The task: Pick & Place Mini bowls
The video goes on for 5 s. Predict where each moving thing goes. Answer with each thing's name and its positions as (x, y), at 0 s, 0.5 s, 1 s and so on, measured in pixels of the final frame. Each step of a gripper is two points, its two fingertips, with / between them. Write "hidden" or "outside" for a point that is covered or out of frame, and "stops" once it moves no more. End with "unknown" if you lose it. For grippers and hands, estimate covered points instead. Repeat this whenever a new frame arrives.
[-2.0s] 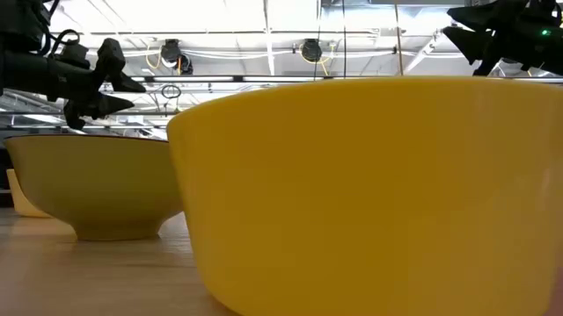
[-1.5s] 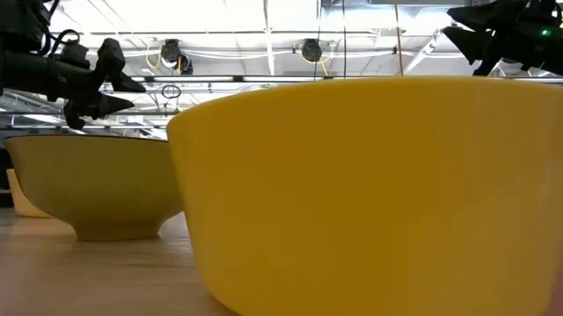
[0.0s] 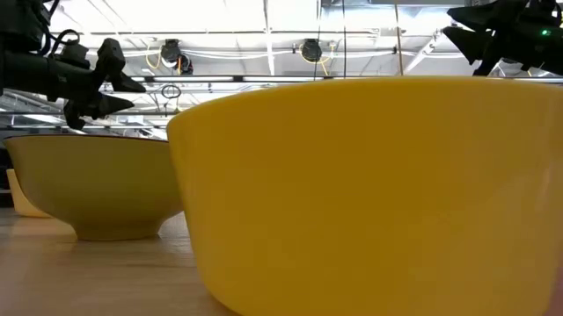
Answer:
robot's left gripper: (135, 102)/(146, 88) (135, 102)/(146, 88) (135, 102)/(146, 88) (135, 102)/(146, 88) (135, 102)/(146, 88) (135, 102)/(146, 88) (135, 101)/(145, 87) (137, 95)/(146, 81) (150, 61)/(153, 47) (161, 83)/(165, 71) (162, 87)/(166, 73)
robot's right gripper: (444, 24)/(441, 38) (444, 24)/(441, 38) (444, 24)/(441, 38) (444, 23)/(441, 38) (446, 20)/(442, 36) (446, 20)/(440, 39) (435, 40)/(430, 58) (431, 60)/(425, 78) (429, 62)/(423, 78) (397, 86)/(401, 96) (401, 134)/(410, 136)

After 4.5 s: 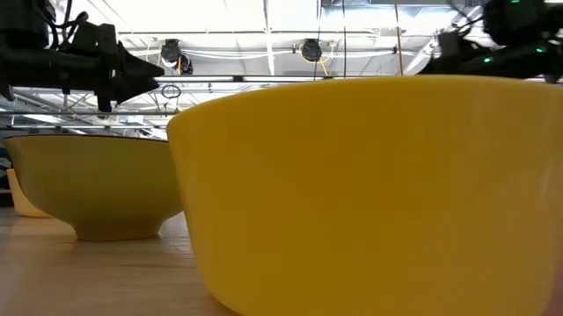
robot's right gripper: (397, 86)/(401, 96) (401, 134)/(410, 136) (421, 166)/(432, 163) (419, 171)/(430, 169) (415, 172)/(425, 171) (409, 163)/(418, 164) (420, 179)/(428, 178) (425, 182)/(426, 182) (386, 119)/(386, 119) (335, 101)/(335, 101) (328, 114)/(328, 114)

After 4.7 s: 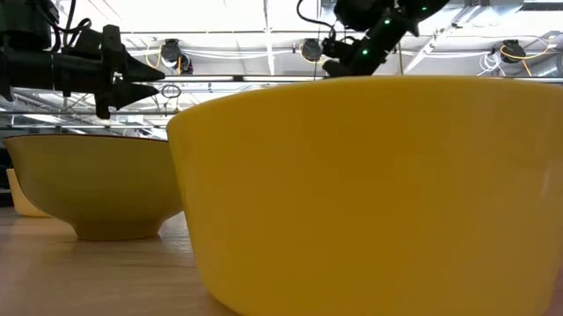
robot's left gripper: (160, 89)/(165, 75) (160, 89)/(165, 75) (160, 89)/(165, 75) (160, 89)/(165, 75) (160, 89)/(165, 75) (167, 107)/(175, 99) (143, 146)/(151, 146) (135, 171)/(136, 180) (134, 194)/(135, 201) (145, 173)/(145, 173) (197, 79)/(197, 79)
robot's right gripper: (329, 104)/(329, 104) (328, 114)/(328, 114) (326, 118)/(326, 118) (325, 118)/(326, 118) (322, 81)/(328, 82) (340, 15)/(343, 21) (349, 28)/(350, 33) (351, 44)/(352, 49) (351, 45)/(352, 50) (352, 47)/(353, 51) (357, 53)/(358, 57)

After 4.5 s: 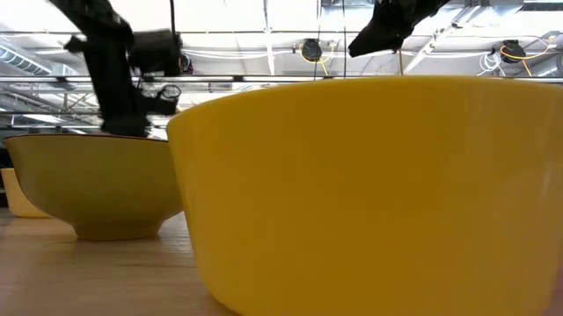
robot's left gripper: (145, 173)/(145, 173) (197, 79)/(197, 79) (266, 72)/(266, 72) (281, 104)/(281, 104) (282, 113)/(282, 113) (281, 112)/(283, 114) (277, 74)/(282, 74) (241, 12)/outside (213, 13)/(215, 0) stops
robot's right gripper: (352, 47)/(353, 51) (357, 53)/(358, 57) (355, 50)/(356, 54) (356, 52)/(357, 56) (356, 52)/(357, 56) (356, 52)/(357, 56) (374, 70)/(375, 74) (445, 114)/(450, 116) (512, 138)/(513, 137) (561, 172)/(557, 170) (516, 180)/(511, 177)

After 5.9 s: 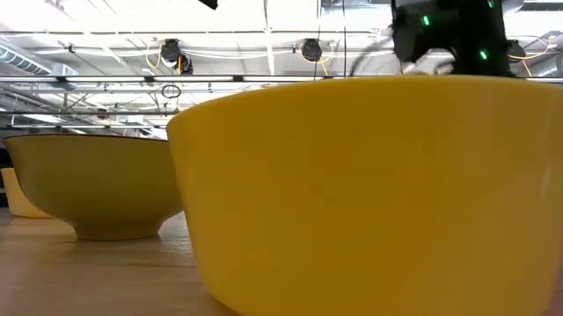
yellow mini bowl: hidden (325, 28) (303, 12) (289, 1) (290, 1) (290, 2) (291, 3) (267, 39) (238, 83) (229, 96) hidden
robot's left gripper: (220, 8)/outside outside outside outside outside outside outside (275, 31)/(275, 31) (248, 76)/(248, 76) (247, 109)/(247, 109) (254, 124)/(254, 123)
robot's right gripper: (489, 144)/(489, 144) (384, 58)/(384, 58) outside outside outside outside outside outside/(350, 3) (350, 31)/(353, 35) (351, 38)/(356, 40) (353, 45)/(356, 47)

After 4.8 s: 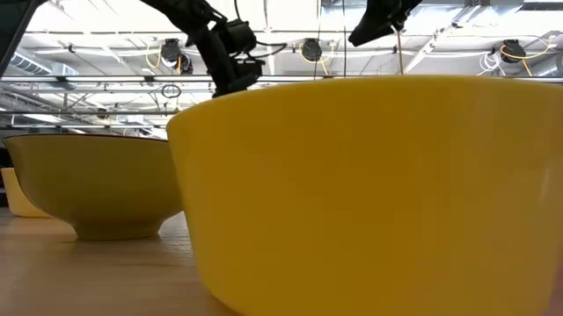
red mini bowl: hidden hidden hidden hidden hidden hidden hidden (391, 78) (361, 74) hidden hidden
robot's left gripper: (250, 123)/(250, 123) (257, 123)/(257, 123) (245, 104)/(248, 104) (257, 72)/(262, 63) (270, 42)/(272, 29) (271, 25)/(272, 6) (271, 23)/(272, 4) (262, 30)/(262, 12) (265, 29)/(266, 11) (265, 30)/(266, 12) (266, 35)/(267, 20)
robot's right gripper: (352, 38)/(356, 41) (353, 56)/(356, 57) (354, 56)/(358, 58) (382, 72)/(383, 76) (445, 123)/(438, 127) (465, 158)/(452, 159) (472, 199)/(465, 197) (433, 144)/(433, 144) (342, 47)/(343, 47) (329, 91)/(329, 91) (326, 95)/(328, 95)

